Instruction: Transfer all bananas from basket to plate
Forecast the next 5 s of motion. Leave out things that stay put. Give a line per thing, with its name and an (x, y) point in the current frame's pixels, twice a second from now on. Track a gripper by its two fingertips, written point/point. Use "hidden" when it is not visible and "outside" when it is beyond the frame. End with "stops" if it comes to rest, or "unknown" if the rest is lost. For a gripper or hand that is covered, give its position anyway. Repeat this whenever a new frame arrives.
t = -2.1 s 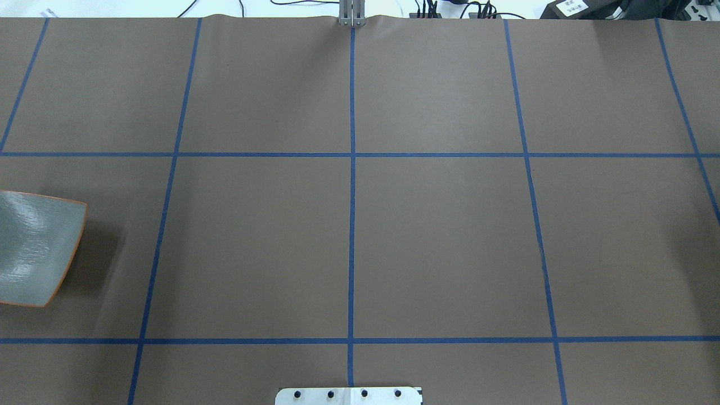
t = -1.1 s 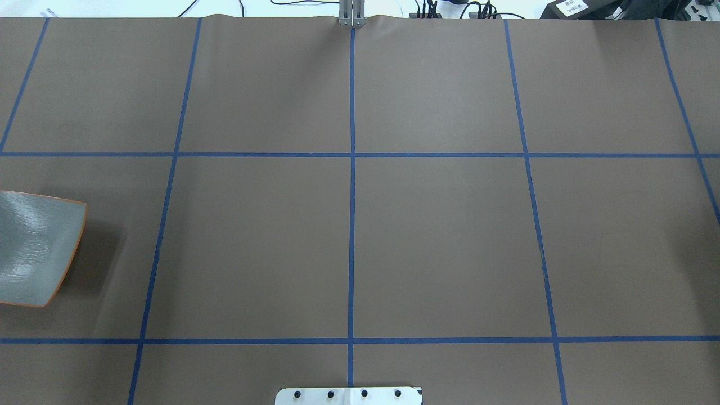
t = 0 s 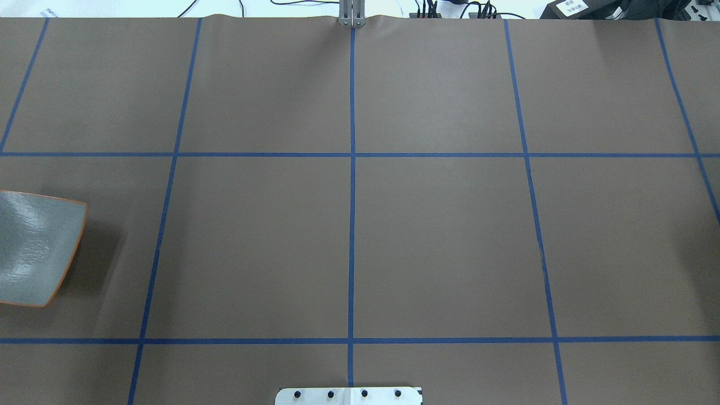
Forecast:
yellow banana: hidden hidden hidden hidden hidden (696, 133) (636, 119) (572, 115) (505, 130) (448, 151) (422, 164)
robot's left gripper: outside outside outside outside outside outside outside (66, 119)/(104, 94) (204, 134)/(245, 108) (294, 158)/(337, 132) (329, 163)/(370, 136)
robot's right gripper: outside outside outside outside outside outside (641, 143)/(657, 145) (571, 134)/(587, 139) (506, 148)/(523, 154) (438, 174)/(458, 181) (401, 191)/(421, 198)

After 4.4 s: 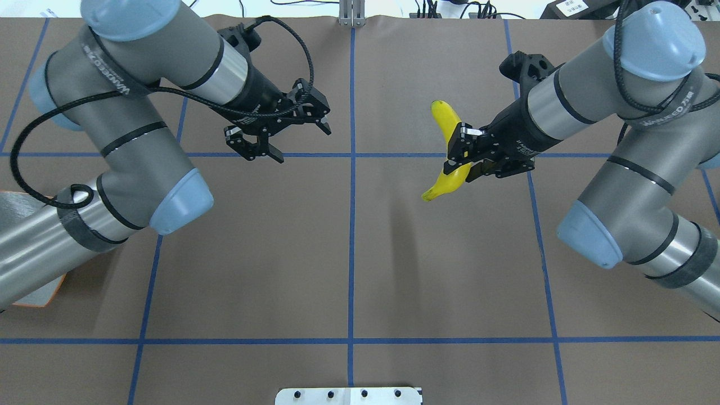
yellow banana: (452, 150) (425, 162) (398, 174) (387, 180) (384, 182) (384, 183) (383, 184) (334, 186) (258, 189) (153, 194) (35, 199)
robot's left gripper: (284, 157)/(327, 131) (326, 163)/(368, 136) (346, 161)/(388, 134) (356, 158)/(398, 130) (361, 157)/(398, 131) (374, 152)/(390, 141) (372, 153)/(389, 142) (356, 160)/(372, 148) (275, 161)/(289, 151) (122, 172)/(136, 166) (15, 182)/(31, 179)
robot's right gripper: (446, 171)/(465, 178) (404, 190)/(423, 196) (389, 196)/(409, 202) (382, 201)/(403, 207) (379, 204)/(400, 210) (378, 204)/(399, 210) (378, 202)/(401, 208) (378, 185)/(425, 200) (435, 151)/(479, 171) (493, 124)/(535, 146) (536, 122)/(578, 141)

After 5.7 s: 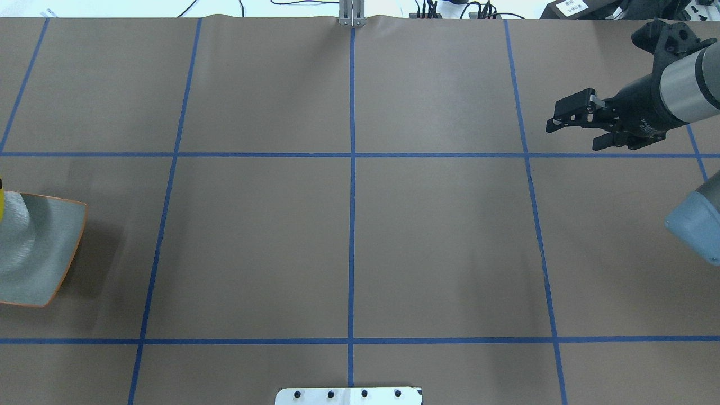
yellow banana: (0, 206) (1, 211) (1, 220) (6, 229) (21, 239) stops
robot's left gripper: outside/(0, 185) outside/(3, 194) outside/(5, 207) outside/(9, 212) outside/(18, 210) (2, 214)/(37, 209) (33, 197)/(68, 190) (47, 186)/(83, 176) stops
robot's right gripper: (549, 129)/(592, 145) (551, 130)/(594, 146) (551, 131)/(594, 147) (550, 130)/(593, 146) (549, 129)/(592, 146) (579, 133)/(622, 149) (659, 154)/(706, 159) outside outside outside outside

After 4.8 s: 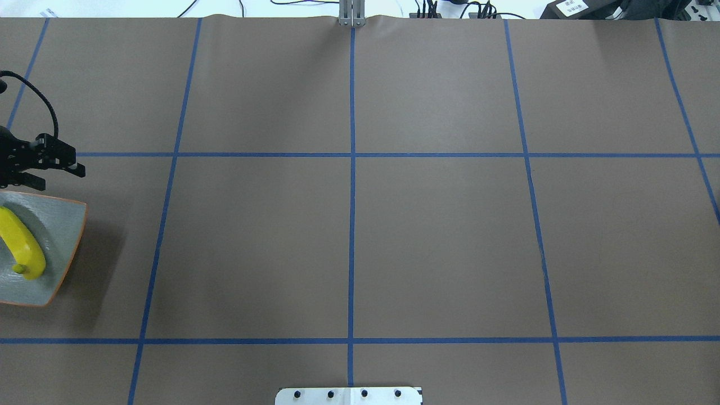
yellow banana: hidden hidden hidden hidden hidden hidden (663, 131) (548, 127) (500, 138) (452, 149) (406, 160)
robot's left gripper: (47, 185)/(84, 173) (48, 186)/(85, 174) (48, 186)/(85, 174) (48, 185)/(85, 173) (49, 185)/(86, 173) (64, 175)/(100, 161) (155, 148)/(188, 128) (272, 142)/(307, 118) (343, 139)/(378, 113) (369, 133)/(402, 106) (377, 133)/(409, 107)
robot's right gripper: outside outside outside outside outside outside (670, 150)/(684, 153) (546, 145)/(560, 150) (445, 167)/(461, 173) (416, 183)/(433, 189) (404, 182)/(421, 187)

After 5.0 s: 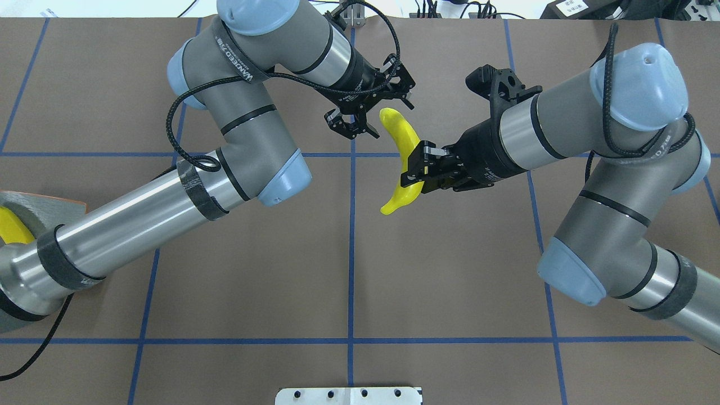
yellow banana: (406, 160) (402, 159) (399, 158) (372, 155) (265, 155) (153, 171) (69, 193) (42, 201) (36, 203) (37, 212) (34, 232)
robot's left gripper: (377, 133)/(409, 107) (385, 133)/(407, 114) (390, 132)/(407, 119) (369, 135)/(385, 121) (244, 109)/(257, 94) (124, 135)/(137, 121) (52, 174)/(68, 163) (23, 180)/(40, 168) (13, 182)/(30, 169) (17, 190)/(35, 178) (13, 208)/(32, 196)
robot's right gripper: (404, 182)/(421, 188) (399, 174)/(417, 179) (395, 172)/(415, 178) (431, 155)/(472, 171) (499, 130)/(537, 151) (516, 130)/(554, 151) stops

